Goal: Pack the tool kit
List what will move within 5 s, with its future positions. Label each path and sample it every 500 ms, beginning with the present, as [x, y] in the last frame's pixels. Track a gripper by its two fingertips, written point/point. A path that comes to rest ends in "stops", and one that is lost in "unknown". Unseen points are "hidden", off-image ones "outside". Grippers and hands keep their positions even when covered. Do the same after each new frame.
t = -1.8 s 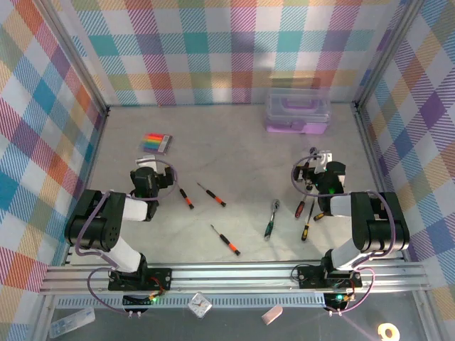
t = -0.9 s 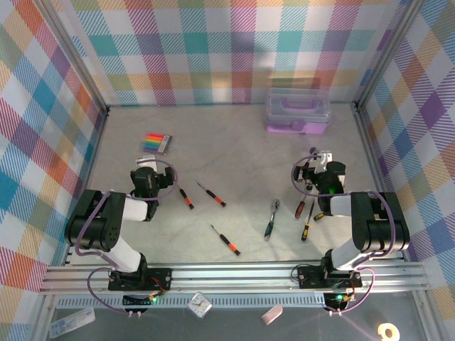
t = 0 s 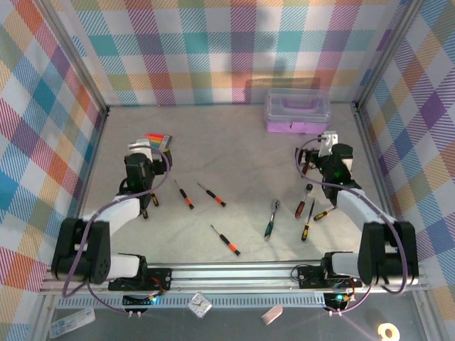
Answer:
purple toolbox with clear lid: [298, 112] [298, 112] [298, 112] [298, 112] [298, 111] [298, 110] [298, 109] [296, 110] [280, 122] [260, 138] [242, 152]
robot's left gripper: [138, 154]/[164, 151] [117, 153]/[137, 135] [135, 188]/[151, 170] [149, 188]/[165, 172] [158, 187]/[173, 172] [159, 188]/[174, 172] [158, 189]/[174, 173] [157, 189]/[173, 173] [161, 187]/[177, 172] [164, 180]/[181, 165] [186, 159]/[206, 149]
robot's right gripper: [300, 148]/[324, 146] [319, 141]/[340, 158] [304, 133]/[319, 152] [300, 110]/[310, 131] [294, 109]/[304, 129] [297, 105]/[305, 126] [296, 104]/[305, 124] [295, 106]/[302, 124] [283, 113]/[294, 128] [260, 134]/[275, 143] [252, 151]/[269, 151]

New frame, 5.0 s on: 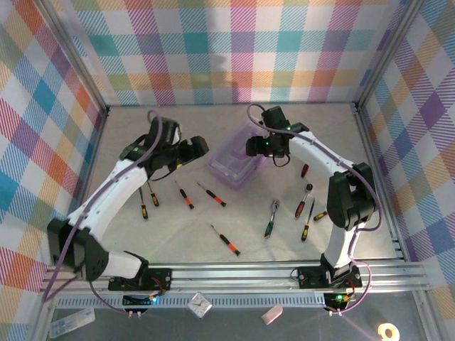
robot's left gripper: [185, 159]/[205, 149] [215, 141]/[237, 143] [220, 140]/[240, 146] [220, 145]/[241, 150] [222, 145]/[244, 149] [223, 150]/[238, 152] [221, 152]/[237, 152] stops
robot's right gripper: [251, 151]/[269, 151] [265, 150]/[281, 154] [268, 172]/[284, 179] [273, 169]/[284, 174] [269, 153]/[280, 157] [266, 146]/[279, 153] [272, 161]/[278, 170] [273, 158]/[279, 168] [273, 155]/[279, 166] [270, 158]/[274, 169] [260, 155]/[263, 166]

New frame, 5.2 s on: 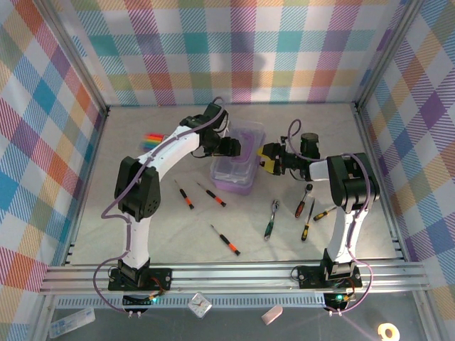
purple toolbox with clear lid: [237, 158] [237, 158] [236, 158] [233, 155] [232, 153] [232, 152] [231, 149] [230, 150] [230, 150] [227, 148] [225, 146]
robot's left gripper: [222, 154]/[237, 155] [220, 154]/[235, 154] [220, 154]/[235, 154] [217, 152]/[232, 152] [214, 153]/[230, 154] [214, 152]/[230, 153] [213, 149]/[229, 150] [212, 147]/[227, 148] [213, 147]/[227, 148] [210, 149]/[225, 148] [208, 148]/[223, 146]
robot's right gripper: [257, 153]/[259, 164] [255, 154]/[258, 165] [254, 154]/[256, 164] [252, 151]/[252, 160] [251, 149]/[251, 158] [252, 145]/[252, 155] [266, 114]/[264, 117] [259, 141]/[260, 150] [248, 148]/[250, 158] [248, 142]/[248, 152] [247, 136]/[247, 145]

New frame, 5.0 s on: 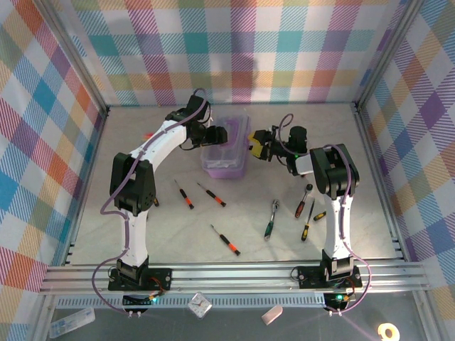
purple toolbox with clear lid: [225, 146] [226, 144] [226, 143] [239, 150] [252, 152] [255, 150] [256, 148] [254, 148] [253, 148] [251, 148] [246, 148]
robot's left gripper: [208, 148]/[223, 146] [208, 146]/[223, 144] [208, 144]/[224, 143] [224, 149]/[240, 148] [234, 150]/[249, 147] [237, 150]/[250, 143] [231, 149]/[250, 141] [213, 152]/[231, 146] [212, 155]/[226, 147] [215, 148]/[228, 141] [211, 152]/[225, 145]
robot's right gripper: [247, 136]/[247, 145] [252, 133]/[252, 141] [273, 107]/[271, 113] [271, 134]/[275, 140] [274, 142]/[281, 150] [269, 139]/[275, 149] [259, 133]/[265, 142] [239, 132]/[248, 139] [229, 134]/[240, 141] [224, 133]/[237, 138] [236, 131]/[250, 135]

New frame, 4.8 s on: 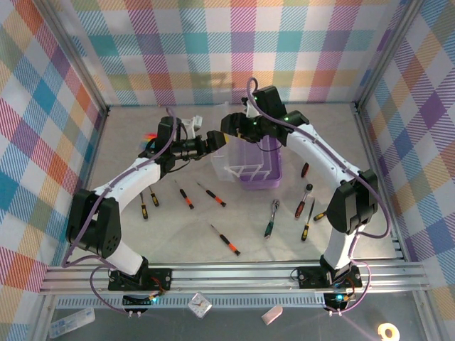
purple toolbox with clear lid: [247, 148] [243, 150] [240, 147] [239, 143] stops
robot's left gripper: [214, 148]/[227, 140] [206, 153]/[221, 146] [204, 154]/[218, 147] [187, 143]/[202, 132] [172, 150]/[191, 139] [169, 196]/[188, 185] [180, 201]/[197, 191] [186, 203]/[203, 194] [183, 205]/[200, 196] [180, 208]/[198, 198] [179, 209]/[197, 199]
robot's right gripper: [221, 130]/[233, 134] [282, 135]/[295, 141] [278, 160]/[284, 164] [275, 151]/[280, 154] [279, 145]/[290, 150] [281, 190]/[293, 193] [278, 208]/[289, 211] [271, 215]/[278, 218] [274, 216]/[277, 217] [269, 207]/[271, 207] [268, 207]/[269, 207]

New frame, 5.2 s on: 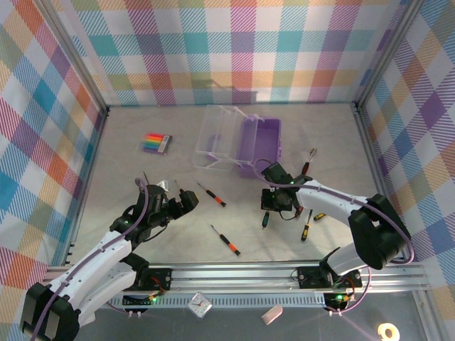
green-handled ratchet wrench: [268, 210] [265, 190] [262, 171] [259, 151] stops
red-handled ratchet wrench: [309, 163] hidden hidden hidden hidden hidden [309, 163] [307, 162] [305, 161] [297, 161] [287, 154]
robot's left gripper: [178, 209]/[196, 199] [178, 207]/[196, 196] [179, 203]/[197, 193] [179, 201]/[197, 190] [184, 200]/[202, 190] [195, 198]/[212, 192] [211, 201]/[230, 199] [212, 201]/[231, 198] [210, 198]/[229, 196] [201, 196]/[221, 194] [196, 195]/[216, 193]
robot's right gripper: [267, 205]/[268, 205] [269, 170]/[270, 170] [260, 143]/[261, 143] [256, 145]/[260, 146] [259, 133]/[263, 134] [282, 146]/[287, 147] [310, 150]/[316, 153] [305, 161]/[311, 163] [304, 159]/[305, 160] [297, 160]/[298, 160] [289, 150]/[290, 150]

